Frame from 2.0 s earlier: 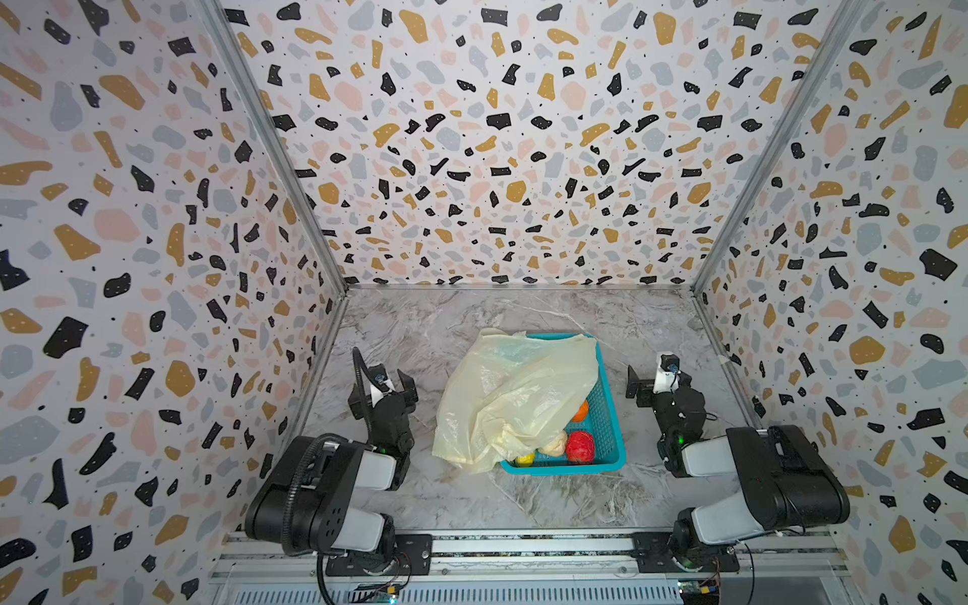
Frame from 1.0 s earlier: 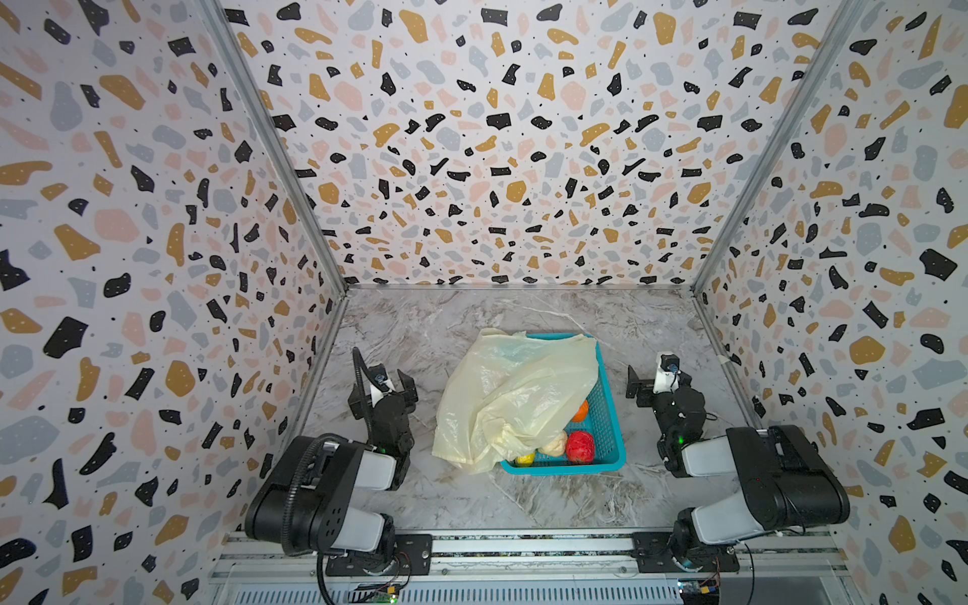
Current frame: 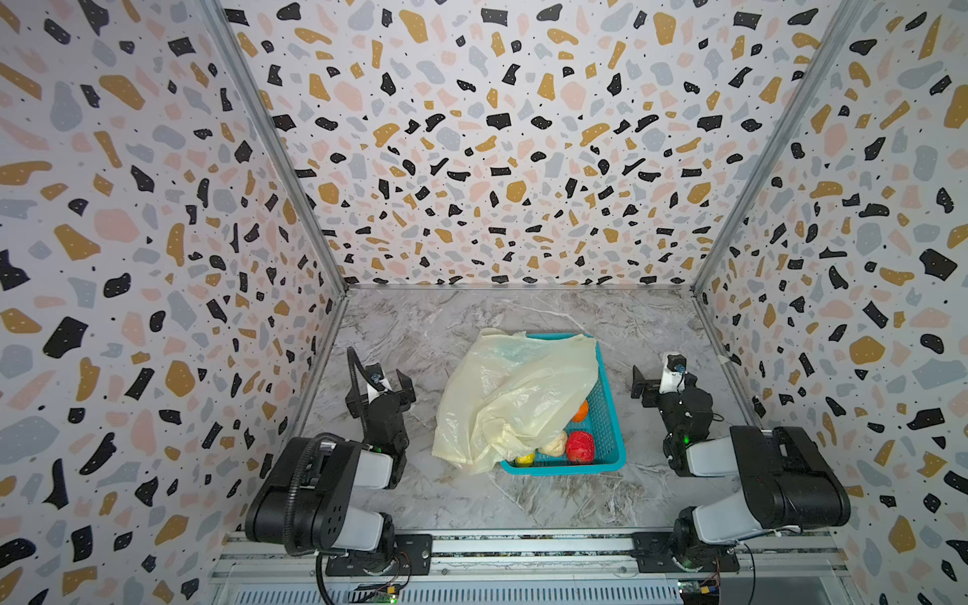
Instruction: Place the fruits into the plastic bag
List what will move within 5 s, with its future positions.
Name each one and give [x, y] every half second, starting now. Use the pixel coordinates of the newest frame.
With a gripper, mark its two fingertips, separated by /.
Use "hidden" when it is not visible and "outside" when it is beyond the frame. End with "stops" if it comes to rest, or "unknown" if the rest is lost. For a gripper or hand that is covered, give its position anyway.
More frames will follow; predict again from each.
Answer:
pale yellow plastic bag: [510, 398] [510, 398] [510, 398] [508, 397] [505, 390] [488, 402] [492, 406] [497, 400] [506, 381] [524, 363] [528, 359]
left gripper: [360, 375]/[398, 369] [378, 323]/[411, 318] [443, 333]/[456, 325] [480, 364]/[482, 354] [484, 344]/[488, 338] [476, 361]/[479, 358] [481, 371]/[484, 368] [481, 360]/[484, 357] [486, 350]/[488, 346] [501, 349]/[502, 345] [520, 370]/[521, 365]
right gripper: [634, 365]/[673, 369] [607, 320]/[640, 321] [572, 337]/[600, 333] [571, 363]/[595, 357] [573, 366]/[597, 359] [549, 380]/[574, 352] [511, 388]/[527, 357] [504, 368]/[519, 355] [512, 344]/[522, 337] [517, 316]/[523, 313] [502, 312]/[508, 307]

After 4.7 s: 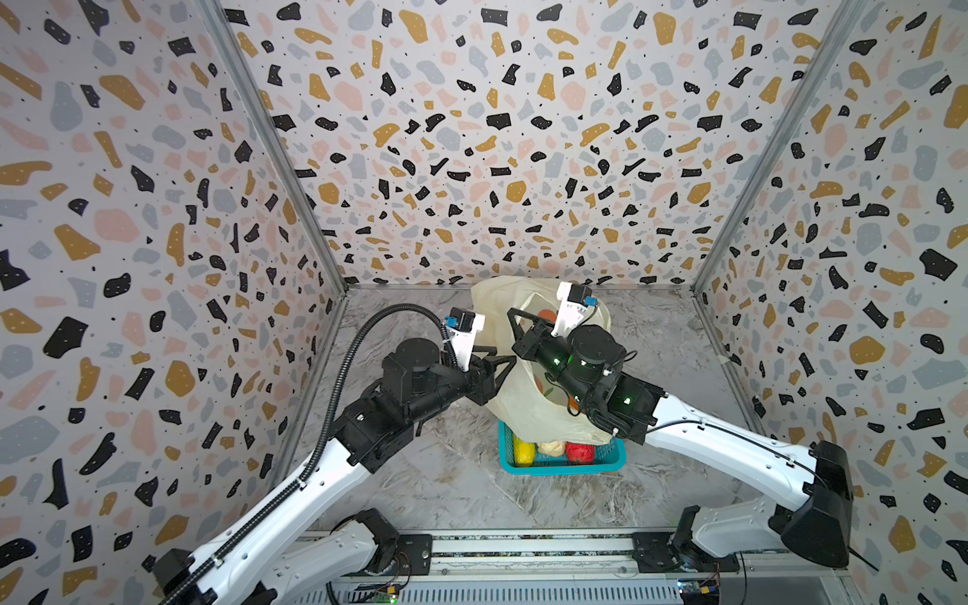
pale yellow plastic bag: [540, 360] [520, 358] [500, 352] [492, 356] [495, 365] [492, 365] [482, 364] [479, 368] stops
cream round fruit: [552, 442] [552, 442] [552, 442] [552, 442] [552, 442] [552, 442] [551, 441] [551, 439] [551, 436] [571, 374] [539, 353]
left gripper: [514, 361]/[516, 357] [523, 375]/[525, 370] [517, 371]/[518, 367] [507, 363]/[508, 358] [493, 357]/[494, 353] [469, 346]/[469, 342] [458, 344]/[458, 340] [458, 348]/[458, 345] [458, 349]/[458, 346] [460, 351]/[460, 348] [461, 357]/[461, 354]
right gripper: [508, 313]/[514, 309] [498, 311]/[504, 306] [491, 320]/[498, 314] [496, 331]/[502, 325] [535, 330]/[551, 325] [577, 345]/[601, 336] [554, 413]/[571, 399] [540, 442]/[560, 427] [541, 439]/[561, 426] [564, 376]/[584, 366] [531, 356]/[550, 345]

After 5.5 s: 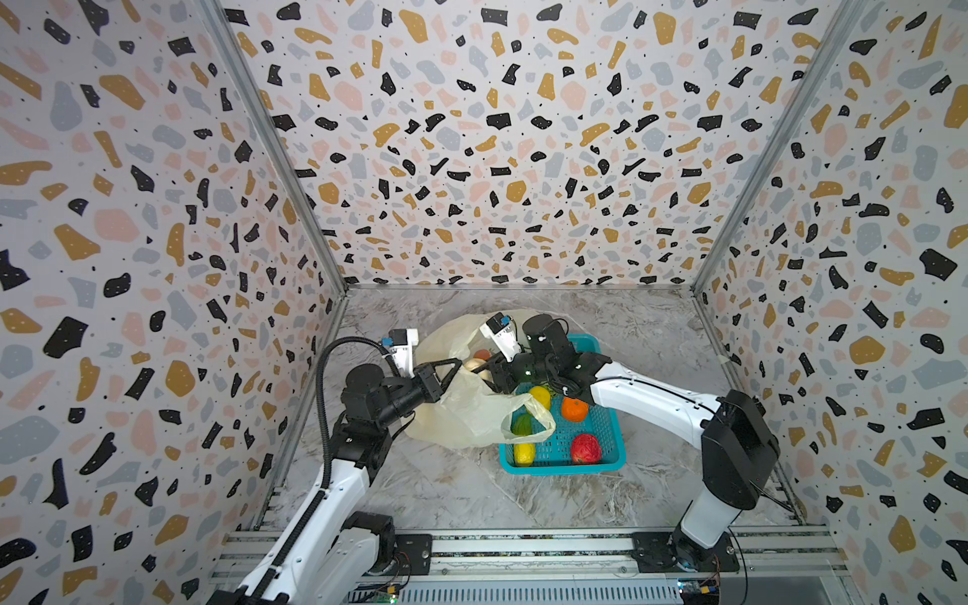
yellow-green mango: [523, 443] [523, 443] [523, 443] [523, 443] [523, 439] [525, 428] [523, 395] [499, 378] hidden [465, 381] [463, 383]
right gripper: [470, 372]/[487, 358] [504, 369]/[524, 358] [541, 366]/[564, 357] [545, 427]/[560, 410] [532, 445]/[542, 423] [524, 443]/[531, 417] [520, 414]/[532, 386] [485, 394]/[501, 371] [472, 381]/[486, 365] [514, 404]/[530, 385] [562, 432]/[583, 420]

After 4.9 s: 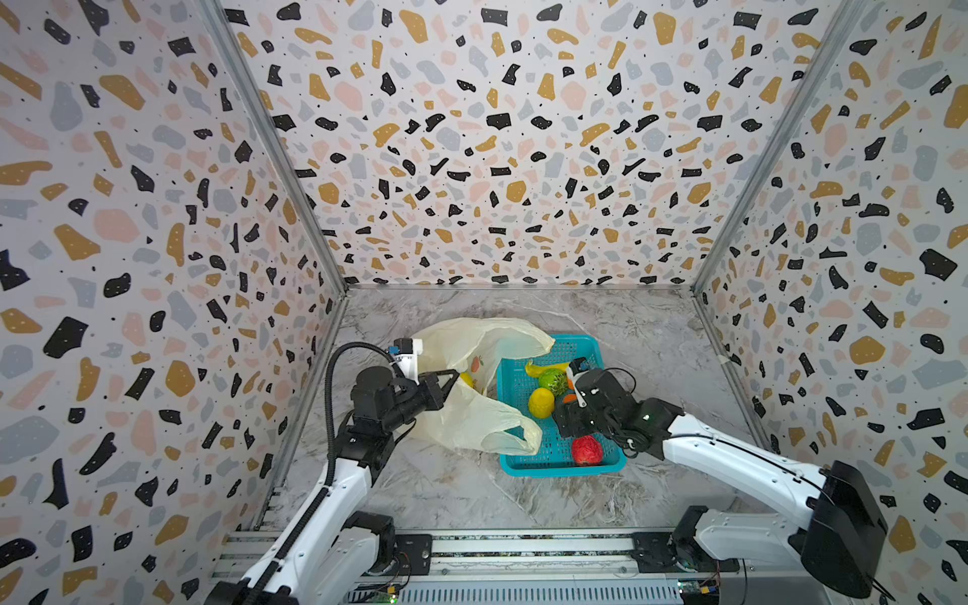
red apple: [585, 449] [589, 446] [556, 420] [516, 394] [479, 381] [484, 389] stops
yellow lemon: [541, 404] [544, 404] [544, 404] [544, 404] [544, 404] [544, 404] [544, 404] [544, 404] [544, 402] [533, 393] [490, 383]
right gripper: [557, 423]/[575, 411] [570, 451]/[599, 439] [540, 421]/[563, 409] [503, 392]/[520, 380] [472, 376]/[490, 367] [505, 381]/[523, 374] [556, 388]/[573, 380] [535, 404]/[552, 390] [533, 407]/[551, 391] [525, 396]/[542, 382] [482, 387]/[499, 372]

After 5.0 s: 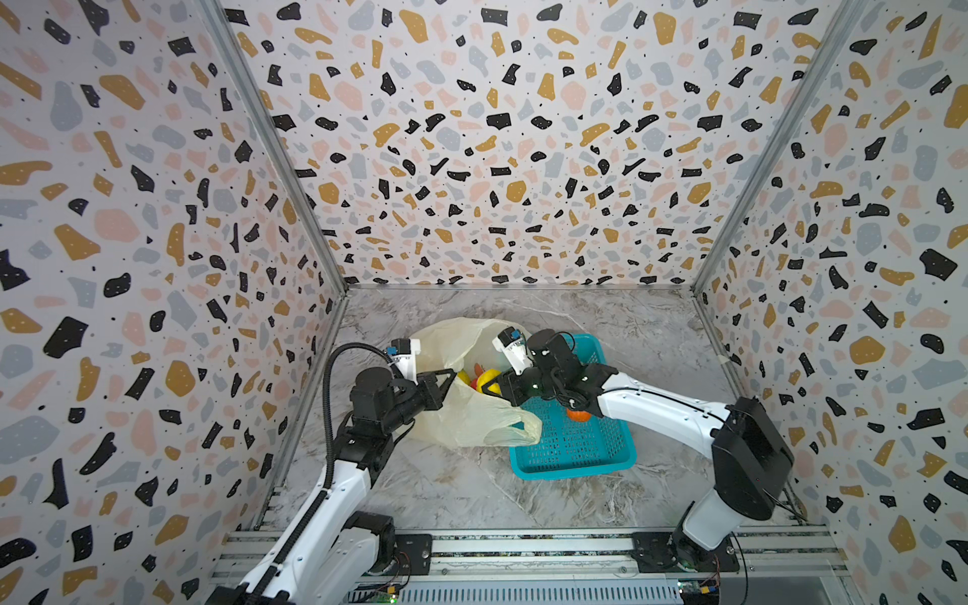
yellow lemon: [490, 383] hidden [466, 373] stops
large orange: [579, 408] [579, 408] [579, 408] [579, 408] [579, 408] [567, 404] [529, 390] [492, 385] [461, 381] stops
right gripper: [482, 387]/[499, 372] [459, 373]/[473, 358] [475, 383]/[493, 369] [529, 396]/[546, 385] [566, 406]/[579, 391] [555, 411]/[571, 395] [517, 395]/[537, 381] [494, 383]/[513, 371] [491, 372]/[510, 363] [555, 372]/[574, 367] [549, 389]/[563, 376]

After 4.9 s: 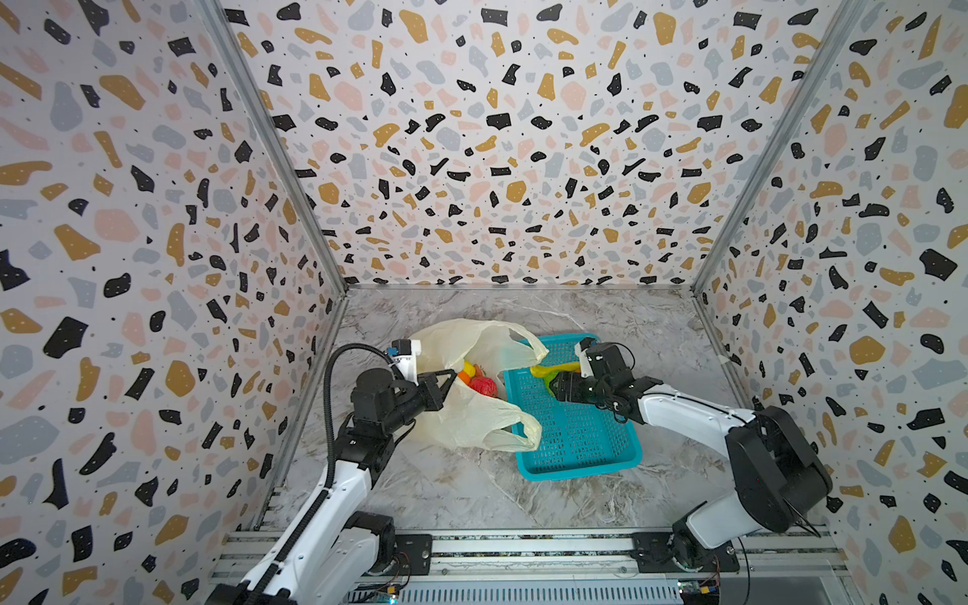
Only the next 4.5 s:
teal basket: [569, 407] [569, 407] [569, 407] [569, 407] [579, 405] [594, 403] stops
bumpy green fruit: [557, 386] [557, 387] [557, 389] [504, 387] hidden hidden hidden hidden hidden hidden
yellow banana: [558, 368] [558, 368] [558, 368] [558, 368] [565, 367] [576, 366] stops
small tangerine: hidden hidden hidden [581, 378] hidden hidden hidden [602, 372] hidden hidden
right gripper: [549, 389]/[563, 375] [548, 390]/[562, 377] [546, 392]/[561, 379] [501, 396]/[515, 380] [498, 405]/[513, 386] [519, 416]/[537, 397] [557, 393]/[572, 379] [583, 386]/[595, 371] stops

